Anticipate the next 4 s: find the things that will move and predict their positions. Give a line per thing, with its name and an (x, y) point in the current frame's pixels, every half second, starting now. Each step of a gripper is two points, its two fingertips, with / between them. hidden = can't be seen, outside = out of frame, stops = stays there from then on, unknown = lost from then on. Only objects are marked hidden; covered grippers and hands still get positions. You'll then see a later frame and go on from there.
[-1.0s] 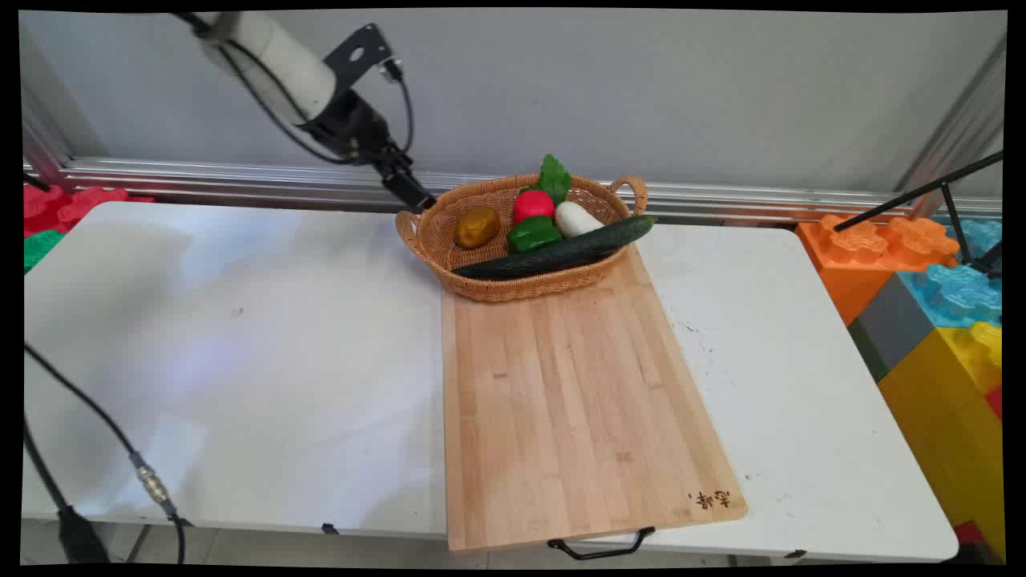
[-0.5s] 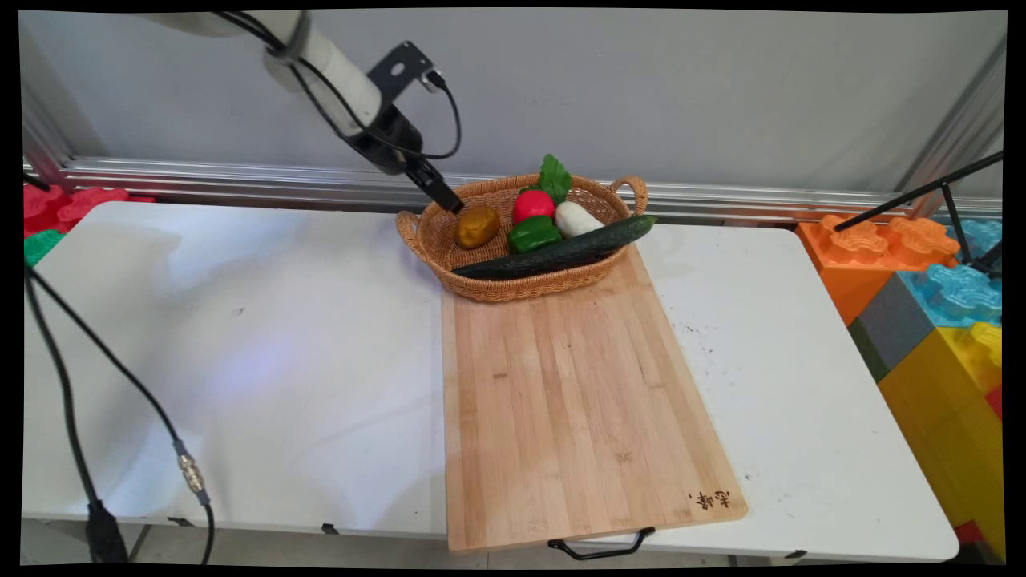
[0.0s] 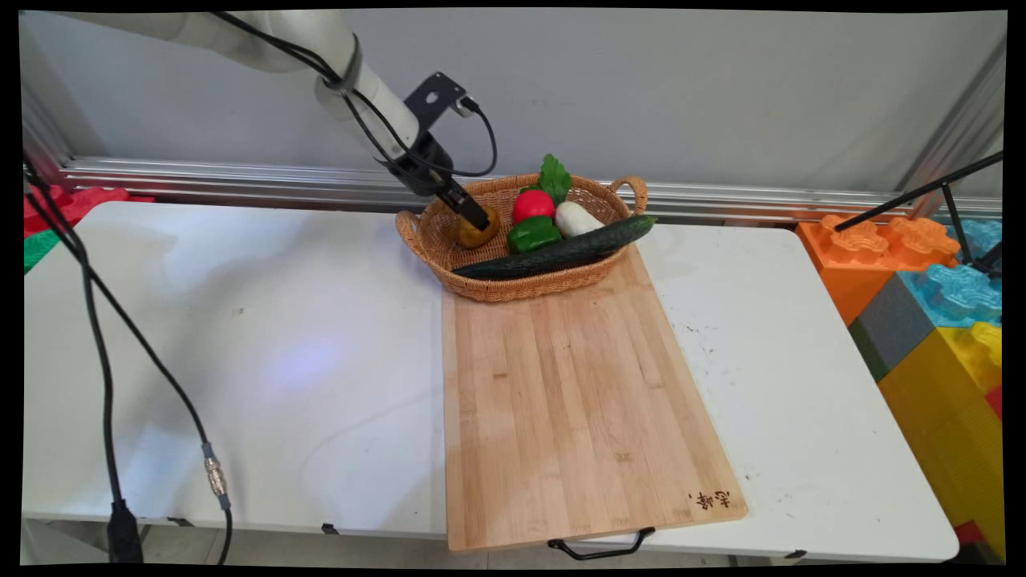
brown potato: (476, 226) (476, 226) (478, 226) (488, 209) (526, 196) (579, 240) (598, 305) (601, 341) (603, 351)
gripper: (483, 228)/(484, 215) (486, 237)/(481, 215) (487, 237)/(483, 216) (496, 219)/(493, 200) (533, 208)/(531, 188) (583, 254)/(583, 232) (598, 322)/(600, 297) (597, 361)/(601, 332) (598, 375)/(603, 340)

